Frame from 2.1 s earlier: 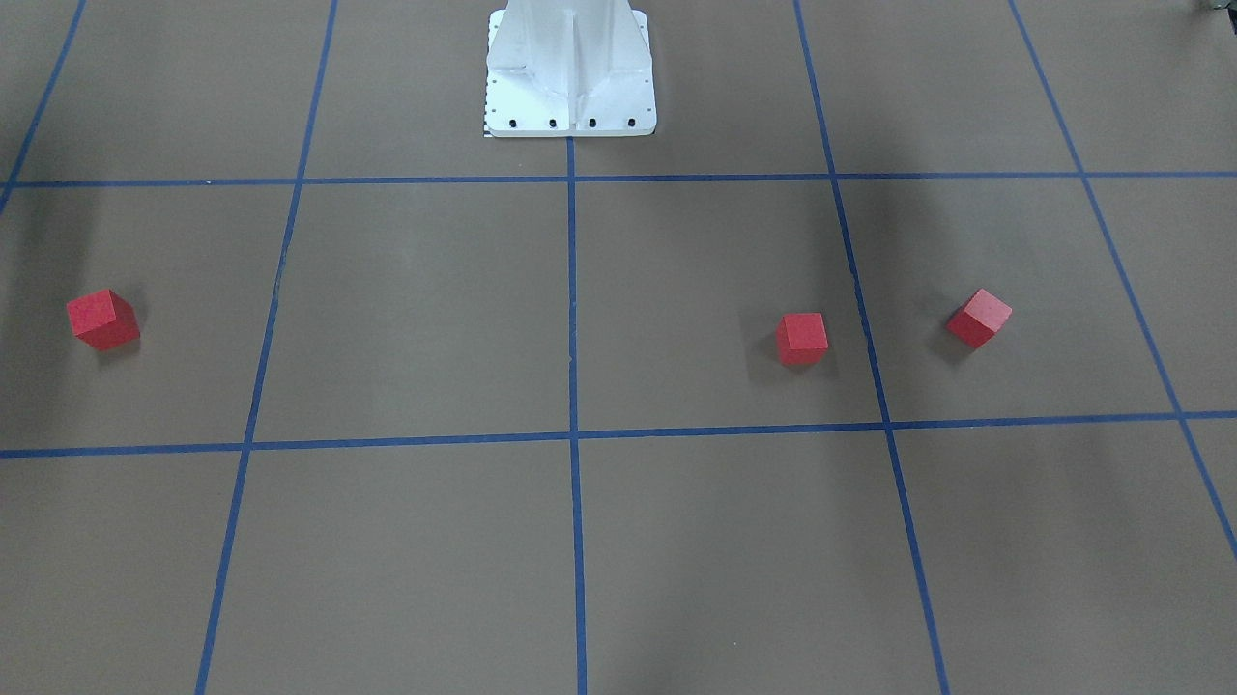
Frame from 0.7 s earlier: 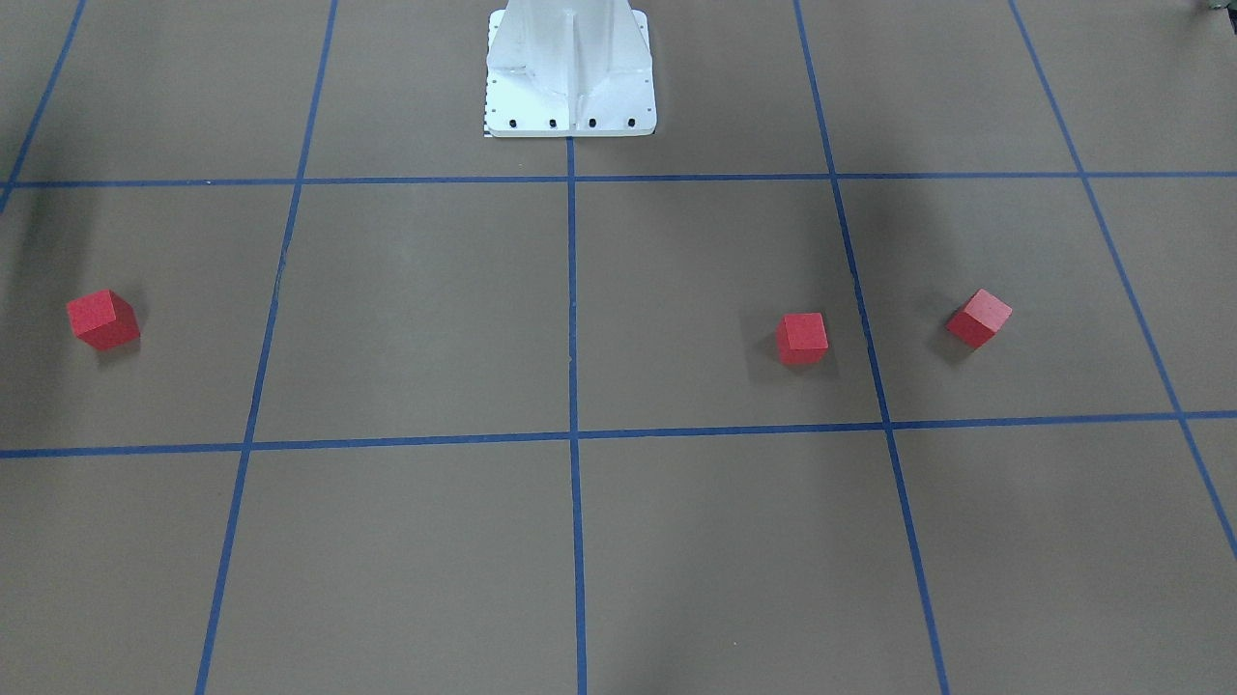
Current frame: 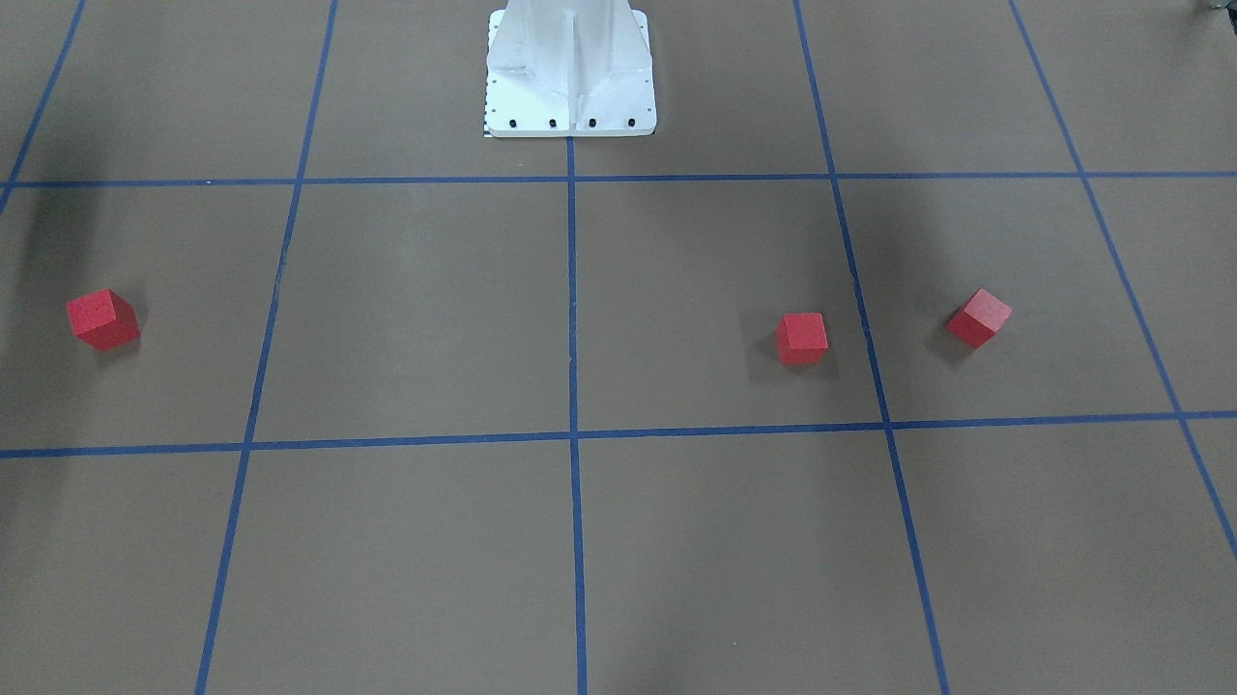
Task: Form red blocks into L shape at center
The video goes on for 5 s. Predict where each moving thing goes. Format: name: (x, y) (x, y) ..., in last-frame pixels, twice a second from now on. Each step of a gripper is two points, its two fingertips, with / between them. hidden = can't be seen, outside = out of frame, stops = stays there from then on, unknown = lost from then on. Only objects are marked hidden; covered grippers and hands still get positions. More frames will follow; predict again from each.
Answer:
red block: (102, 319) (102, 319) (102, 319) (113, 323) (133, 333) (154, 343) (308, 346) (434, 334) (536, 310) (573, 299) (572, 295)
robot's right gripper: outside (79, 300)/(5, 321) (124, 298)/(52, 319) (133, 300)/(63, 320) (138, 313)/(85, 329) (172, 337)/(131, 352) (318, 361)/(277, 373) (487, 322)/(445, 324) (589, 311)/(549, 309) (590, 302)/(552, 301) (590, 298)/(551, 297)

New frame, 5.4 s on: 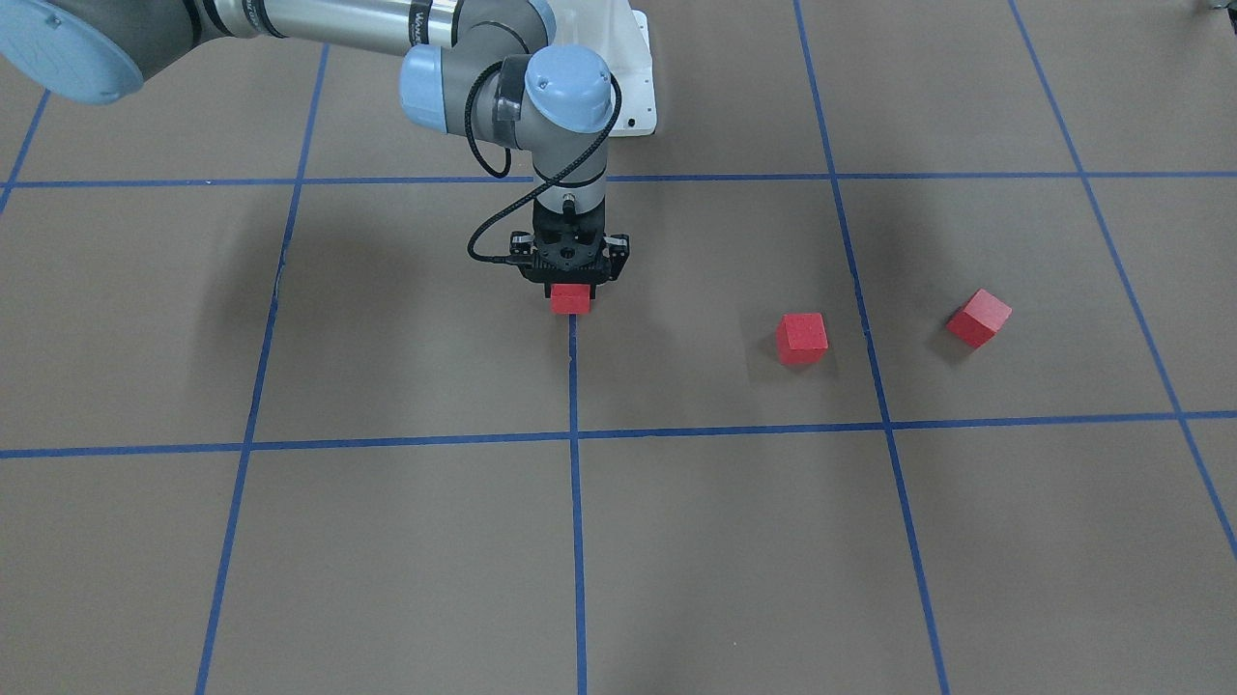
red block: (802, 338) (802, 338) (802, 338) (802, 338) (802, 338) (802, 338) (802, 338) (802, 338) (802, 338) (802, 338) (759, 337)
robot's left gripper: outside outside outside outside outside (1165, 373)/(1080, 342) (910, 345)/(843, 322) (854, 335)/(789, 325) (845, 335)/(779, 332) (829, 336)/(765, 333) (810, 341)/(773, 339)
robot's right gripper: (591, 295)/(553, 294) (593, 295)/(555, 294) (593, 295)/(554, 294) (598, 293)/(549, 292) (589, 294)/(519, 291) (423, 332)/(337, 331) (79, 374)/outside outside outside stops

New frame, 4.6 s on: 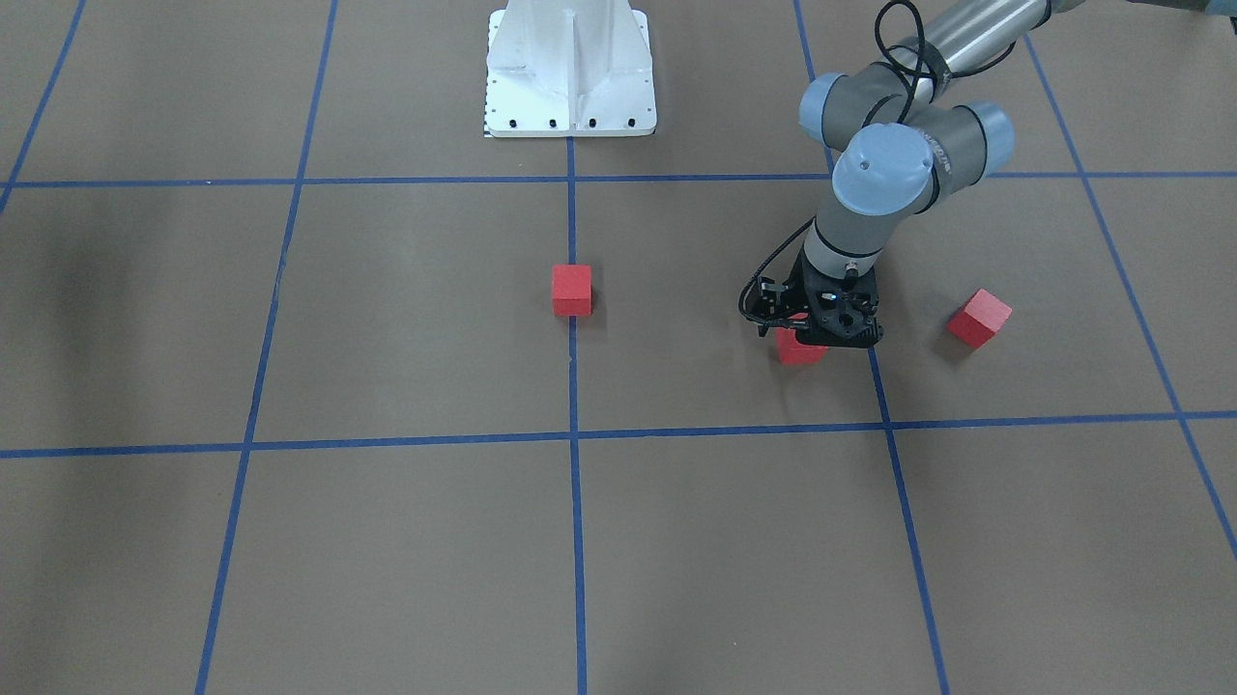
red block: (802, 338) (747, 337) (691, 336) (644, 333) (605, 327) (565, 321) stops
robot's left gripper: (826, 337)/(763, 333) (808, 341)/(770, 339) (747, 340)/(707, 337) (634, 341)/(594, 338) (586, 328)/(547, 325) stops

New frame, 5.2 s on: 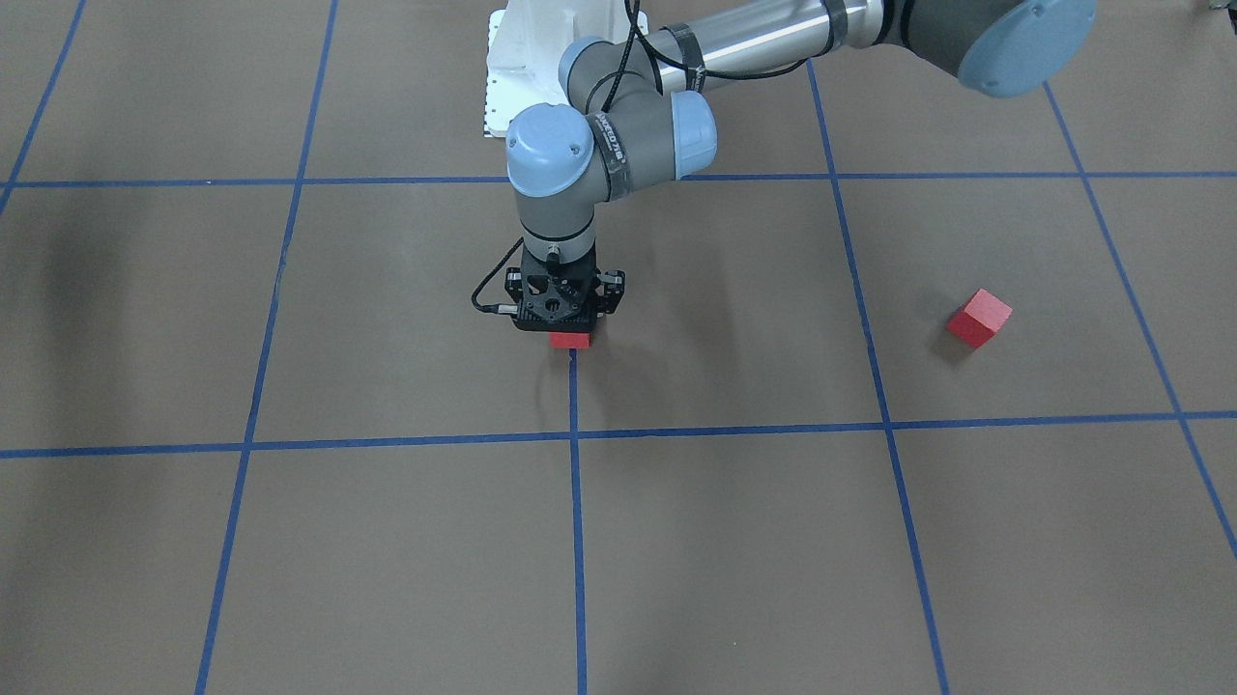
robot's left gripper: (588, 325)/(551, 324) (589, 326)/(551, 324) (591, 325)/(550, 323) (598, 323)/(541, 320) (617, 335)/(548, 331) (731, 347)/(662, 334) (915, 357)/(847, 333) (1024, 349)/(959, 316) (1031, 333)/(968, 301) (1013, 327)/(952, 295) (1002, 325)/(944, 293)

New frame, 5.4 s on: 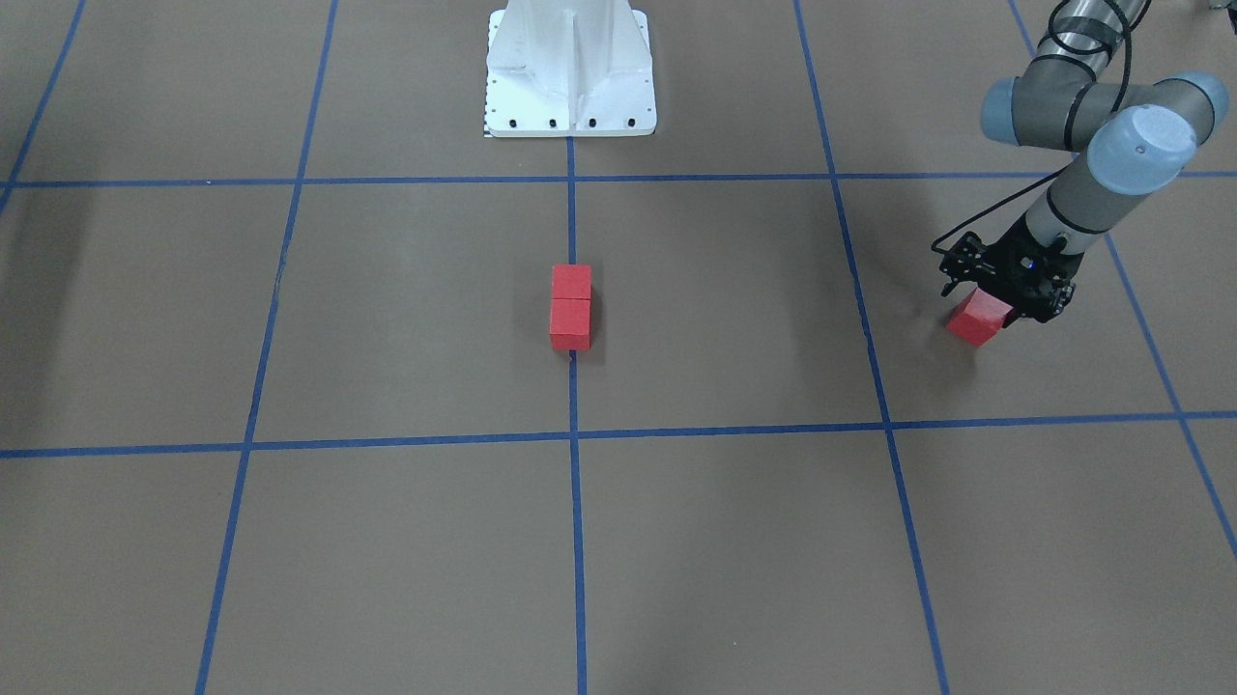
red block: (980, 319) (940, 328) (901, 337) (861, 347) (783, 340) (703, 333) (660, 330) (633, 330) (624, 328) stops
robot's left gripper: (1000, 325)/(947, 296) (997, 324)/(952, 300) (975, 328)/(940, 309) (887, 356)/(853, 332) (757, 344)/(726, 315) (698, 346)/(679, 310) (671, 355)/(665, 319) (633, 356)/(634, 321) (628, 350)/(630, 316) (629, 346)/(630, 311) (620, 344)/(622, 310)

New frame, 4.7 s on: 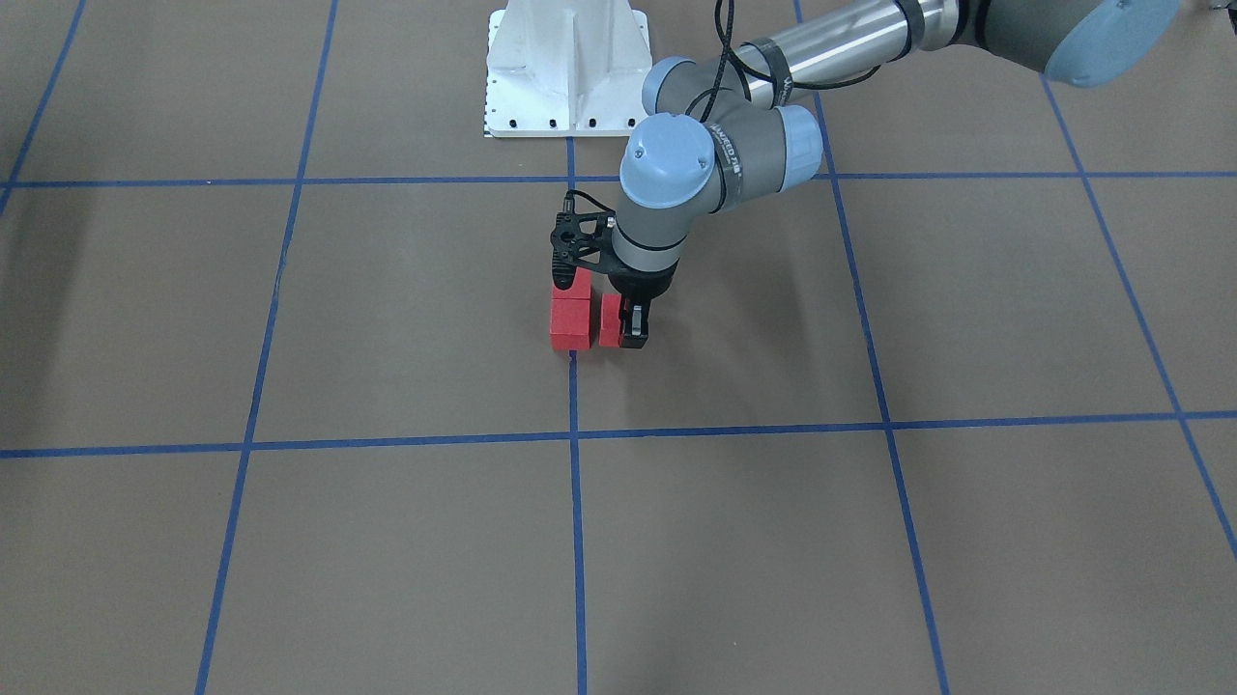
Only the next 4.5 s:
robot's left gripper: (624, 344)/(626, 310) (618, 344)/(620, 310) (618, 344)/(620, 310) (618, 344)/(620, 310) (616, 343)/(618, 310) (615, 344)/(618, 311) (615, 347)/(618, 306) (613, 353)/(617, 296) (681, 393)/(676, 333) (928, 448)/(888, 385)

